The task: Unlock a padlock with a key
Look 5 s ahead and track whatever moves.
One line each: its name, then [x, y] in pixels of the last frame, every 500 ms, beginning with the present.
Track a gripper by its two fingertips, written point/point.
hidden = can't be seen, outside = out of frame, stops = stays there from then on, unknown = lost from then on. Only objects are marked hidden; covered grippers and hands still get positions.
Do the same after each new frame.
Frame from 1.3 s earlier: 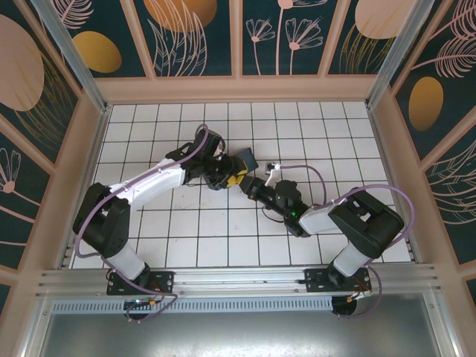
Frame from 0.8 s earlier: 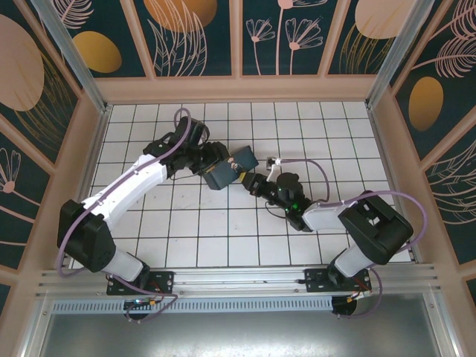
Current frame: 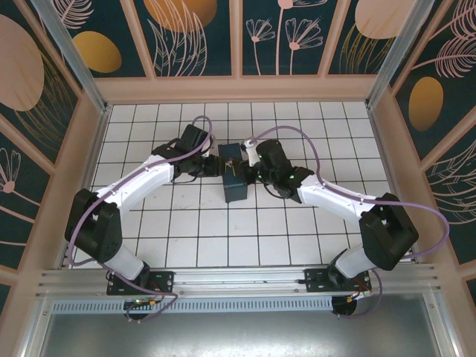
dark blue box with painted lid: [233, 173] [236, 173] [238, 171] [238, 171] [238, 171] [238, 171] [241, 169] [243, 168] [243, 168] [243, 167] [244, 162]
small black padlock: [237, 167] [240, 167] [242, 166] [243, 164] hidden hidden hidden [247, 158] [246, 158] [246, 158] [249, 153]
small metal keys on ring: hidden hidden [245, 176] [243, 176] hidden hidden [242, 174] [250, 169] [251, 169] [249, 168] [254, 164]
robot's left gripper: [211, 171]/[221, 170] [214, 170]/[224, 169] [214, 170]/[223, 168] [214, 167]/[223, 166] [197, 161]/[206, 158] stops
robot's right gripper: [233, 166]/[235, 164] [238, 165]/[241, 163] [235, 167]/[241, 167] [241, 158]/[251, 156] [228, 165]/[239, 160] [233, 168]/[242, 163] [237, 160]/[240, 159] [244, 156]/[247, 155] [239, 156]/[250, 151] [242, 160]/[249, 156] [248, 150]/[251, 149]

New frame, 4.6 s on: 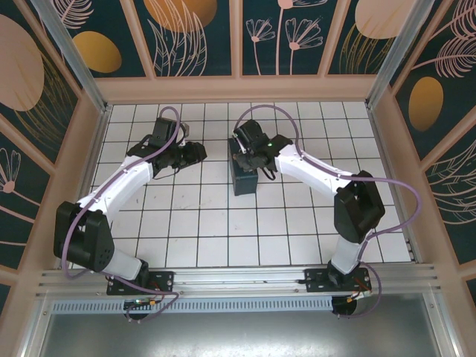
dark blue box with painted lid: [242, 167] [244, 161] [243, 161] [243, 161] [243, 161] [243, 161] [243, 161] [243, 161] [239, 158] [216, 155] [211, 157]
small black padlock: [245, 158] [250, 152] [250, 152] [249, 150] [257, 149] [306, 163] [317, 187] hidden hidden hidden [317, 187]
small metal keys on ring: [249, 168] [255, 163] [254, 163] [251, 161] [257, 160] [302, 172] [309, 194] hidden hidden hidden [309, 194]
robot's left gripper: [196, 158]/[204, 155] [198, 159]/[206, 156] [213, 152]/[222, 149] [223, 160]/[232, 159] [226, 163]/[236, 162] [219, 151]/[230, 149] [216, 150]/[227, 147] [228, 153]/[237, 150] [229, 152]/[237, 148] [225, 150]/[233, 146] [229, 159]/[238, 154]
robot's right gripper: [242, 159]/[248, 156] [249, 149]/[252, 148] [251, 150]/[253, 150] [249, 148]/[250, 148] [253, 142]/[254, 142] [310, 169]/[311, 170] [316, 174]/[324, 178] [269, 163]/[271, 164] [246, 166]/[246, 166] [227, 172]/[228, 173] [249, 166]/[255, 168]

